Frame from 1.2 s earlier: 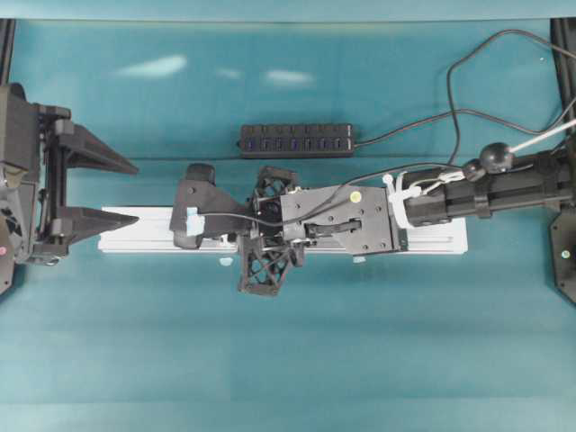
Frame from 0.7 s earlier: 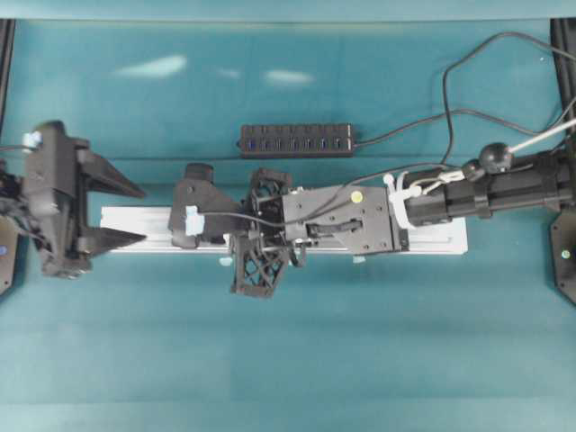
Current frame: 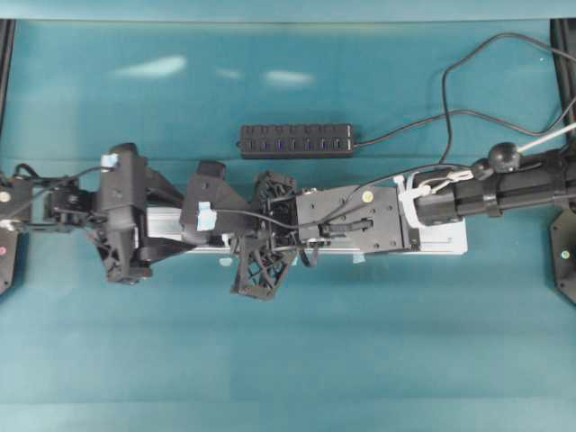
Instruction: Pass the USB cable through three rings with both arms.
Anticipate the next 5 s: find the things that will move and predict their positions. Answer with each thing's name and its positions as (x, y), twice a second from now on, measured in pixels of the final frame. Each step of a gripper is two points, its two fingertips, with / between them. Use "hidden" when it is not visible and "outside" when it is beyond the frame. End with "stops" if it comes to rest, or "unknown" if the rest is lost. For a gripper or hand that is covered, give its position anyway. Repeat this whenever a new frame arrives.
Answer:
black USB cable: (449, 133) (445, 133) (445, 133) (446, 133) (446, 134) (442, 136) (435, 141) (429, 142) (426, 144) (423, 145) (420, 146)
robot's left gripper: (190, 203)/(193, 249) (209, 212)/(211, 258) (213, 233)/(214, 245) (215, 232)/(215, 245) (214, 229)/(215, 241) (207, 227)/(208, 240) (198, 225)/(198, 238) (188, 223)/(188, 236) (184, 221)/(184, 235) stops
robot's right gripper: (235, 247)/(235, 246) (227, 245)/(227, 245) (226, 246)/(226, 245) (227, 247)/(228, 243) (222, 275)/(235, 219) (237, 269)/(249, 213) (268, 254)/(280, 197) (291, 253)/(302, 195) (315, 252)/(323, 192) (344, 253)/(348, 191) (346, 253)/(350, 190)

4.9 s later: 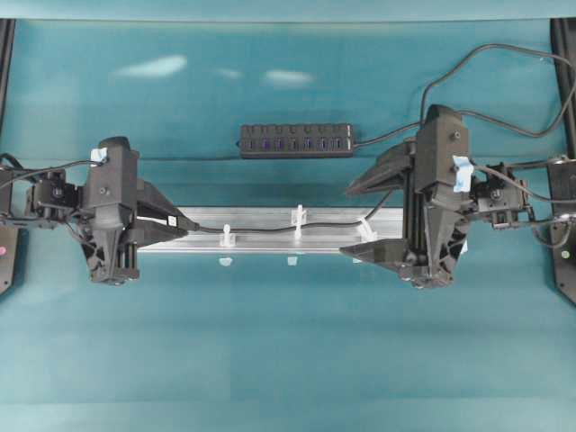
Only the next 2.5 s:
robot's right gripper: (346, 252)/(350, 190) (346, 253)/(350, 190) (327, 237)/(332, 174) stops

